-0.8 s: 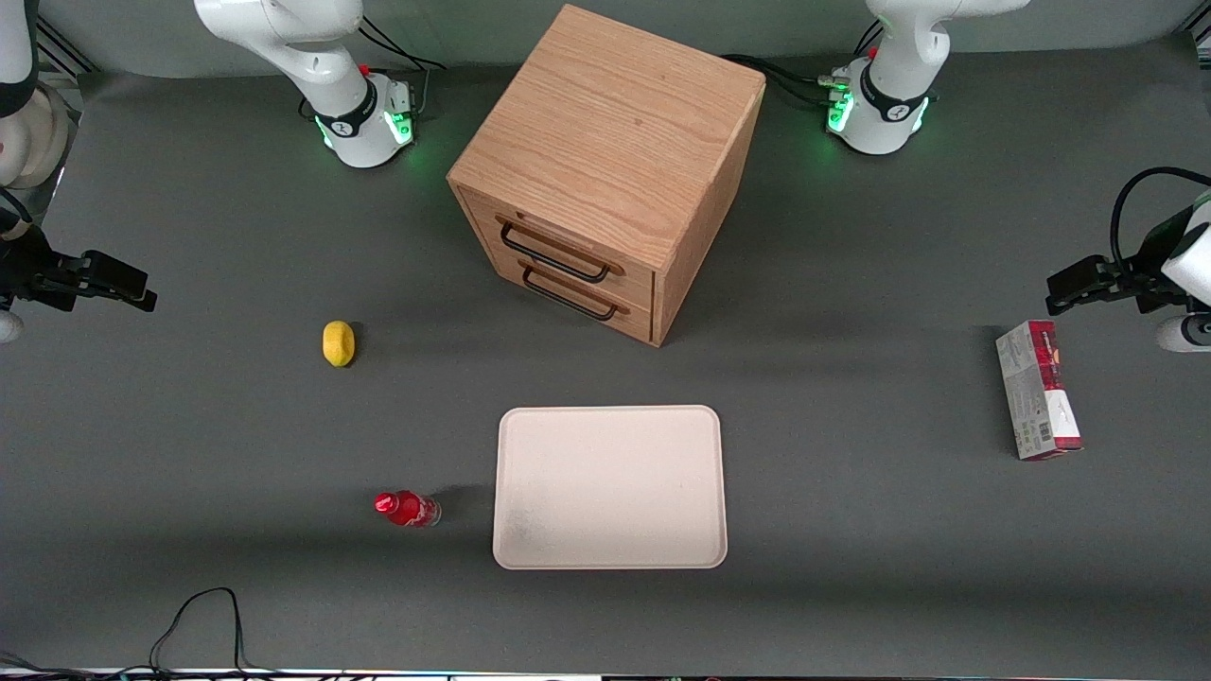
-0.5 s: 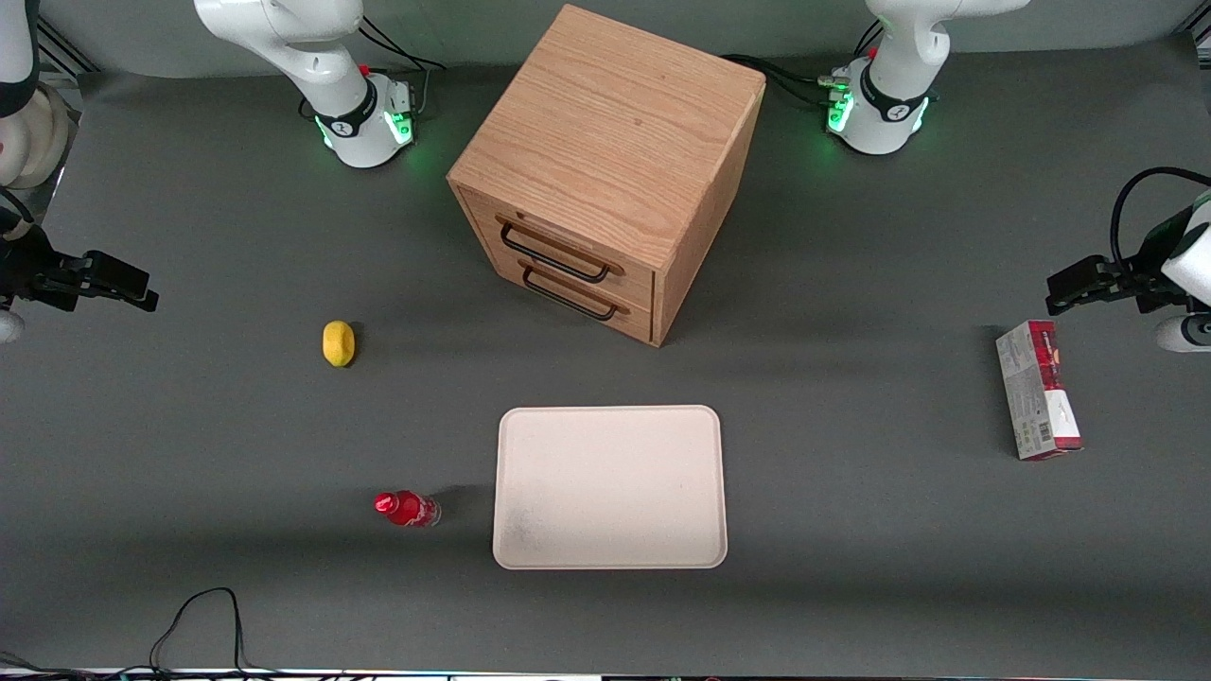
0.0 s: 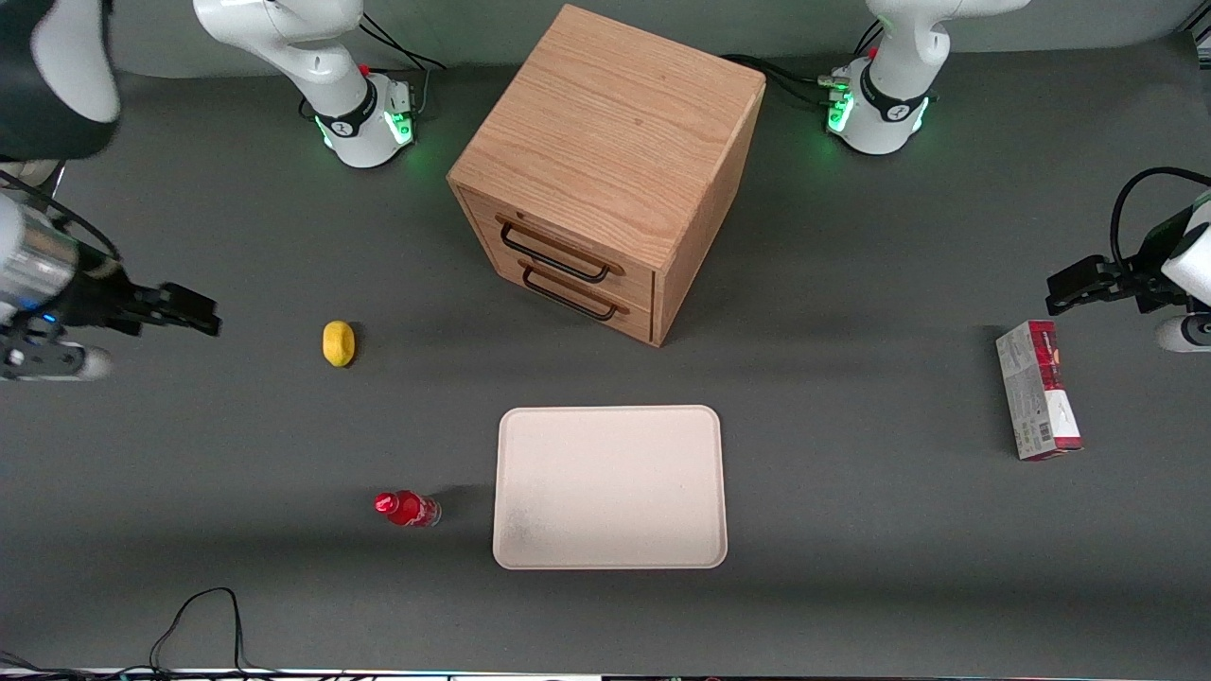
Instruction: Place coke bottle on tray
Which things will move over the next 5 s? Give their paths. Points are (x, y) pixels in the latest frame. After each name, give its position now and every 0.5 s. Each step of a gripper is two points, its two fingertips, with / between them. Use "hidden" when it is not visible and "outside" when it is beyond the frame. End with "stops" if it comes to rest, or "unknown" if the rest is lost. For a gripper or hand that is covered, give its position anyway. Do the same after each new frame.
red coke bottle: (409, 509) (409, 509) (409, 509) (409, 509) (409, 509) (409, 509) (410, 509) (411, 509) (401, 496) (332, 433) (401, 391)
gripper: (145, 331)/(217, 331) (255, 421)/(327, 414) (295, 463)/(364, 459) (329, 501)/(393, 498) (352, 510)/(411, 508) (363, 514)/(416, 513) (381, 514)/(406, 513) (383, 514)/(403, 513) (376, 502)/(396, 502) (288, 433)/(313, 432) (332, 371)/(359, 366)

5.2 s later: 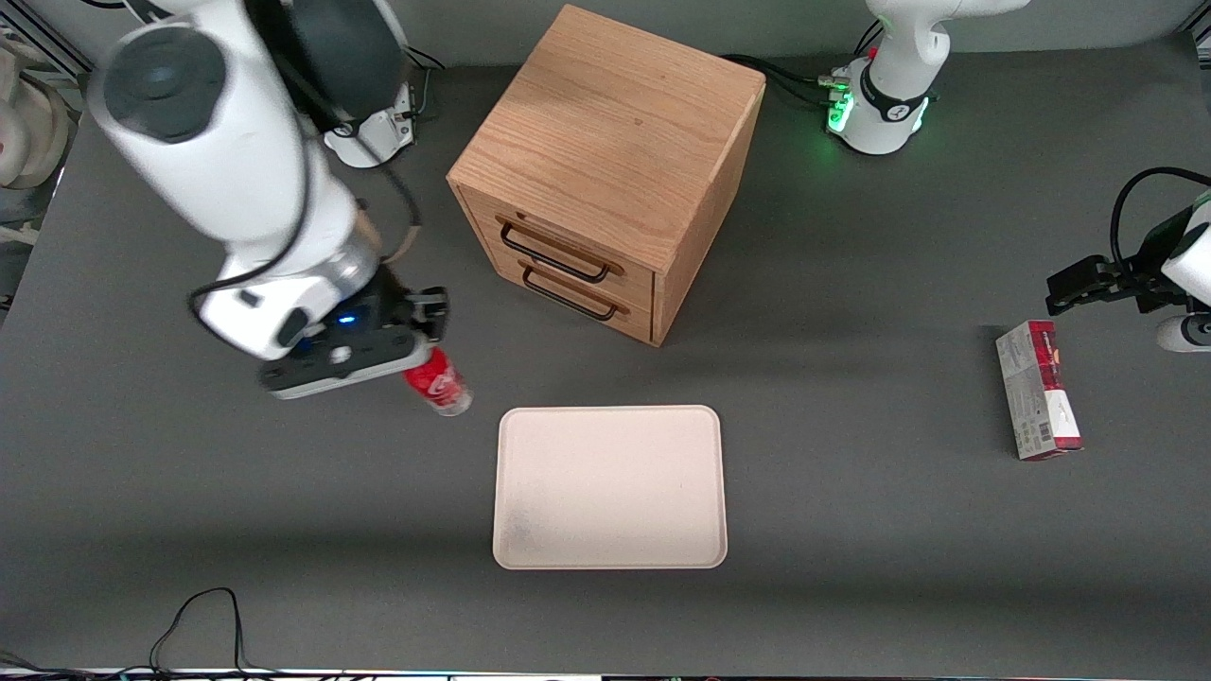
red coke bottle: (433, 376) (485, 436) (514, 486) (520, 501) stops
gripper: (403, 365)/(430, 358) (454, 432)/(477, 425) (501, 487)/(521, 481) (506, 496)/(526, 490) (494, 502)/(534, 491) (470, 475)/(534, 460) (379, 356)/(460, 340) (193, 297)/(276, 292) (109, 301)/(187, 302) (84, 312)/(162, 312) (82, 311)/(160, 311)

